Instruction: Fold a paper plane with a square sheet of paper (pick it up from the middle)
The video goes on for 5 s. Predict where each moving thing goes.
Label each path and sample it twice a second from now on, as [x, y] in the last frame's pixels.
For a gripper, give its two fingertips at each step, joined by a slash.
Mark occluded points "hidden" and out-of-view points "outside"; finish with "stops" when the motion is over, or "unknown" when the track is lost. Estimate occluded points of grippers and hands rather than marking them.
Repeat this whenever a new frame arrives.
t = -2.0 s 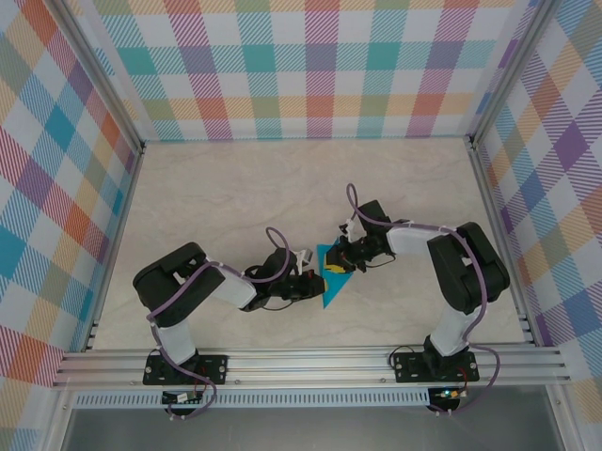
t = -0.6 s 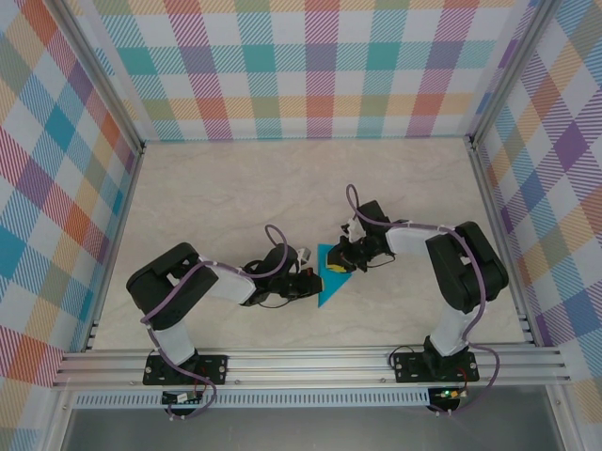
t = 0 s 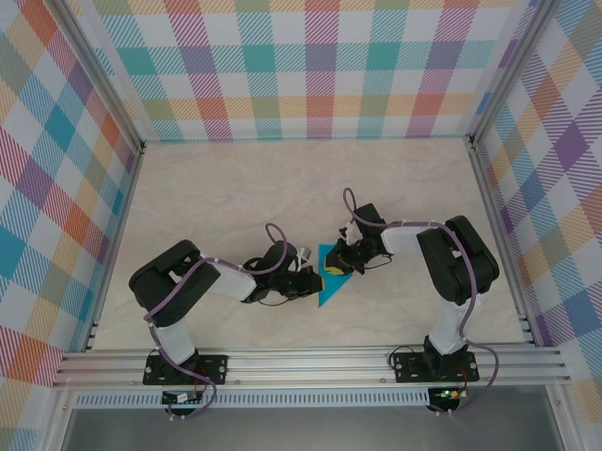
robot's left gripper: [324, 288]/[324, 288] [324, 290]/[327, 289] [323, 294]/[323, 294] [318, 296]/[321, 295] [318, 297]/[319, 297] [317, 299]/[317, 299] [314, 301]/[315, 301] [313, 304]/[315, 304] [311, 307]/[314, 307] [309, 285]/[313, 285] [322, 284]/[325, 283]

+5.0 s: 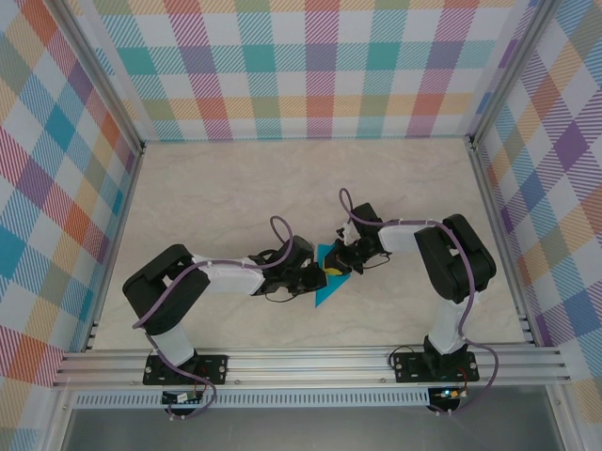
robot's left gripper: [322, 284]/[325, 283] [320, 286]/[322, 286] [323, 285]/[327, 284] [320, 294]/[324, 294] [315, 297]/[319, 297] [323, 290]/[328, 289] [316, 300]/[320, 299] [308, 305]/[312, 304] [329, 289]/[332, 288] [322, 300]/[325, 299] [319, 303]/[322, 302]

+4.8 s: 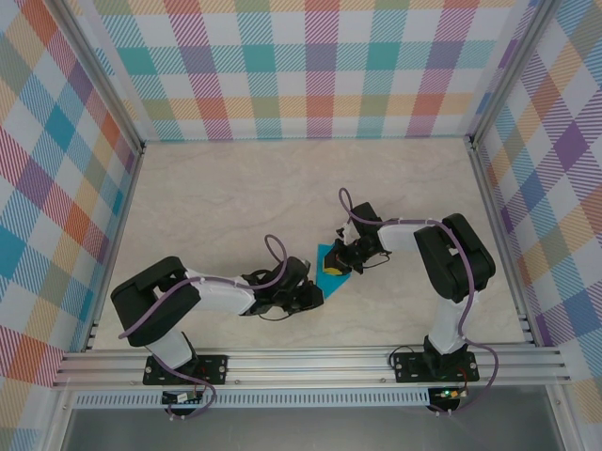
robot's left gripper: [318, 303]/[322, 302] [312, 310]/[316, 309] [323, 285]/[327, 284] [321, 289]/[323, 288] stops
robot's right gripper: [325, 271]/[326, 272] [325, 271]/[326, 272] [325, 271]/[326, 272] [324, 270]/[326, 271] [330, 261]/[330, 262] [323, 272]/[323, 272] [324, 272]/[325, 273] [330, 262]/[331, 263] [335, 253]/[337, 255] [341, 248]/[343, 249] [352, 228]/[353, 228]

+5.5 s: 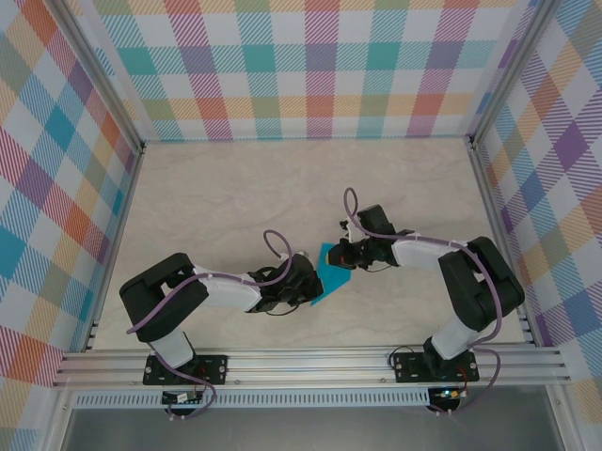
robot's right gripper: [327, 261]/[327, 261] [330, 264]/[330, 264] [339, 252]/[339, 252] [346, 241]/[347, 242] [345, 229]/[346, 229] [325, 276]/[325, 276] [324, 279]/[324, 279] [337, 256]/[337, 256] [348, 244]/[349, 244] [328, 265]/[328, 265] [328, 269]/[328, 270]

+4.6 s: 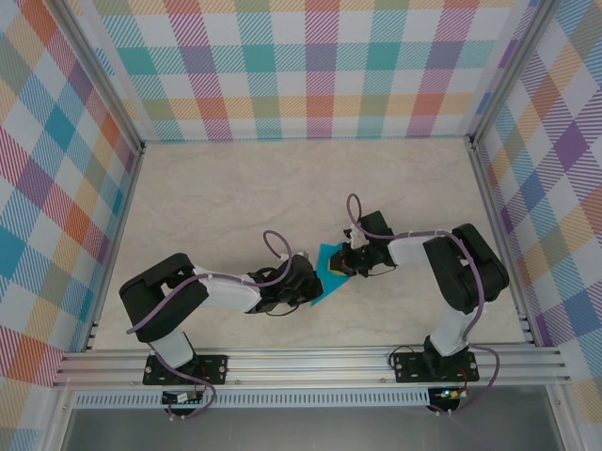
robot's left gripper: [320, 290]/[320, 290] [319, 282]/[321, 281] [326, 283]/[326, 283] [323, 292]/[323, 292] [314, 305]/[314, 305] [312, 286]/[313, 286] [314, 281]/[315, 281] stops
robot's right gripper: [329, 269]/[329, 269] [328, 269]/[328, 269] [328, 270]/[328, 270] [329, 269]/[329, 269] [329, 269]/[329, 269] [332, 264]/[336, 266] [345, 269]/[355, 275] stops

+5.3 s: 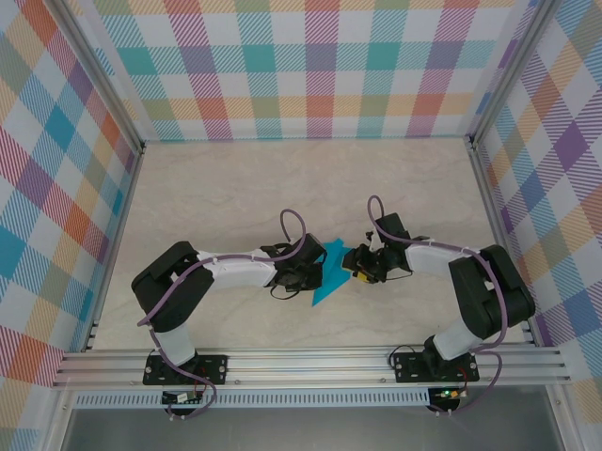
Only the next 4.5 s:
blue folded paper: [331, 268] [331, 268] [330, 268] [330, 268] [330, 268] [330, 265] [345, 252] [349, 249] [337, 260] [325, 272]
robot's left gripper: [314, 282]/[314, 282] [315, 282]/[315, 282] [315, 282]/[315, 282] [315, 282]/[315, 282] [315, 282]/[315, 282] [315, 282]/[315, 282] [296, 274]/[300, 273] [263, 279]/[270, 276] [244, 281]/[252, 276] [235, 283]/[245, 277]
robot's right gripper: [343, 268]/[353, 274] [344, 269]/[351, 274] [341, 273]/[348, 277] [332, 266]/[341, 273] [328, 267]/[334, 272] [326, 266]/[327, 267] [336, 249]/[338, 250] [361, 246]/[362, 246] [324, 268]/[328, 266] [297, 274]/[322, 266]

